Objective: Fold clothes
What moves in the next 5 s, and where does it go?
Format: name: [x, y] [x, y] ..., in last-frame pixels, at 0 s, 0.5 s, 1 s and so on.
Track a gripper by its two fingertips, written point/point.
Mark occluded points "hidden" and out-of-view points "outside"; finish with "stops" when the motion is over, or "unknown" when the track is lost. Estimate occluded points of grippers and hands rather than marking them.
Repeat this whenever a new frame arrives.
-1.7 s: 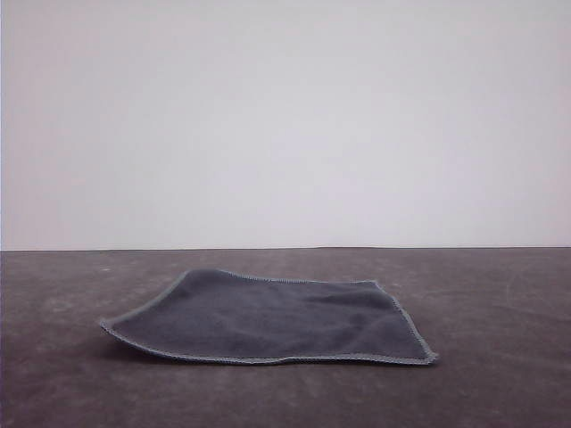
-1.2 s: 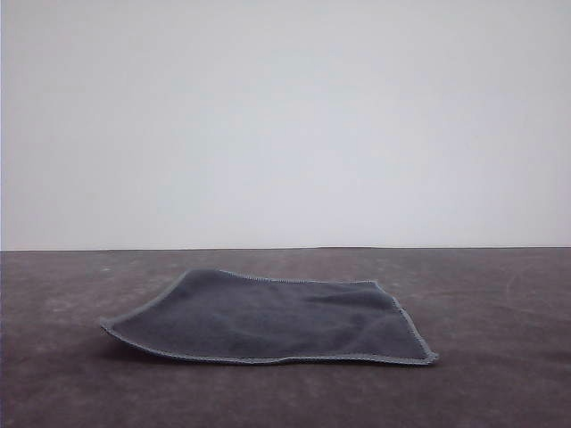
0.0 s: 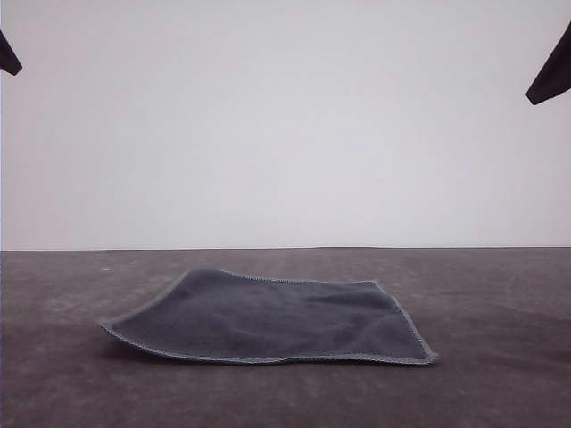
gray and purple cloth: [271, 319] [271, 319] [271, 319] [271, 319] [271, 319] [271, 319] [271, 319] [271, 317] [271, 315] [270, 304] [271, 287]
robot's left gripper: outside/[2, 84] outside/[44, 113] [103, 227]/[142, 200] [148, 281]/[184, 256] [177, 288]/[209, 263] [191, 284]/[221, 260] [194, 290]/[223, 265] [206, 286]/[211, 281] [208, 279]/[208, 278] [195, 248]/[195, 248] [190, 209]/[190, 208]
robot's right gripper: [527, 97]/[567, 124] [499, 133]/[544, 164] [403, 207]/[440, 242] [376, 255]/[409, 289] [351, 263]/[379, 296] [339, 261]/[362, 291] [348, 258]/[369, 283] [353, 274]/[359, 280] [354, 276]/[354, 276] [357, 249]/[357, 249] [352, 215]/[352, 215]

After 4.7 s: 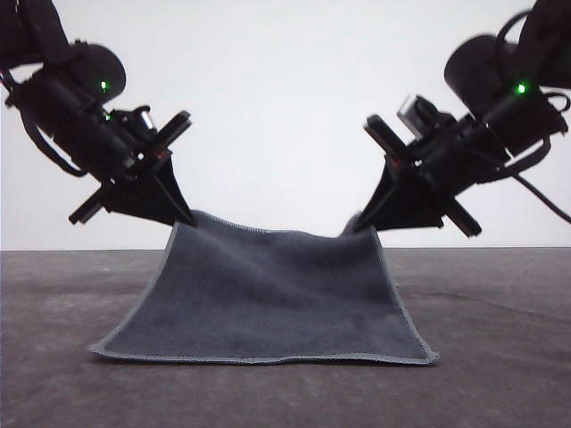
gray and purple cloth: [269, 296] [272, 281] [277, 290] [272, 305] [267, 320] [262, 333] [255, 332] [248, 330] [225, 323] [195, 315] [179, 318]
robot's left gripper: [193, 232]/[193, 232] [178, 219]/[179, 218] [165, 271]/[166, 271] [115, 273]/[146, 256] [73, 196]/[105, 176] outside/[18, 174] outside/[2, 140] stops
robot's right gripper: [350, 231]/[350, 231] [363, 210]/[363, 210] [384, 210]/[384, 210] [370, 225]/[386, 240] [419, 181]/[450, 214] [426, 234]/[463, 267] [381, 311]/[415, 344] [378, 333]/[378, 333] [293, 250]/[293, 250] [176, 254]/[176, 254] [85, 238]/[117, 274]

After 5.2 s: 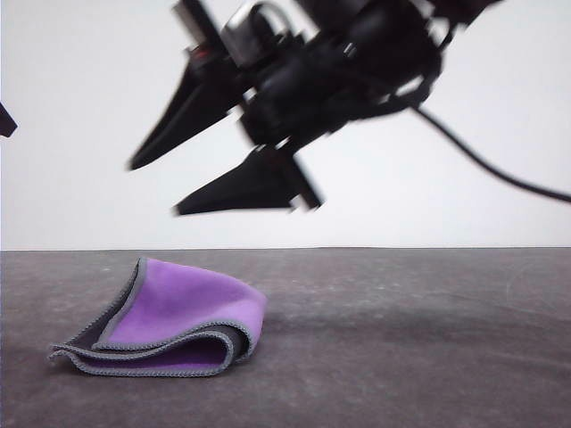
robot's right gripper: [127, 172]/[158, 207] [345, 152]/[370, 167] [473, 156]/[500, 169] [485, 161]/[486, 161] [484, 159]/[485, 160] [484, 159]/[485, 160] [482, 156]/[483, 157] [481, 155]/[482, 156] outside outside outside

